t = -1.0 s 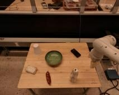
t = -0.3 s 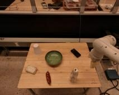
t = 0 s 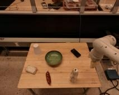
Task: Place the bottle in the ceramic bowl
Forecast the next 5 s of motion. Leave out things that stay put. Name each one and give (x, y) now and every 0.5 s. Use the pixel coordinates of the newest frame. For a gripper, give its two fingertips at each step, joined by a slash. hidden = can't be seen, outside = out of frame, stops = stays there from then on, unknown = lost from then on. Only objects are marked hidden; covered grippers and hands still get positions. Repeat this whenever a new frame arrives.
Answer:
robot's right gripper: (91, 67)/(89, 56) (91, 67)/(89, 56) (91, 67)/(89, 56) (91, 67)/(89, 56) (91, 67)/(89, 56) (91, 67)/(88, 56) (88, 73)/(84, 62) (85, 74)/(81, 63) (82, 76)/(78, 65) (78, 78)/(73, 66) (74, 76)/(71, 70)

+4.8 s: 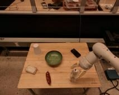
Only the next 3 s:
clear plastic bottle: (74, 75) (75, 75) (69, 68) (64, 61) (57, 56) (57, 57) (56, 56)
robot's right gripper: (76, 77)/(71, 68) (73, 73)/(72, 71) (70, 66)/(70, 66) (63, 59)/(62, 58) (57, 55)/(57, 54) (56, 59)/(54, 55) (57, 62)/(52, 51)

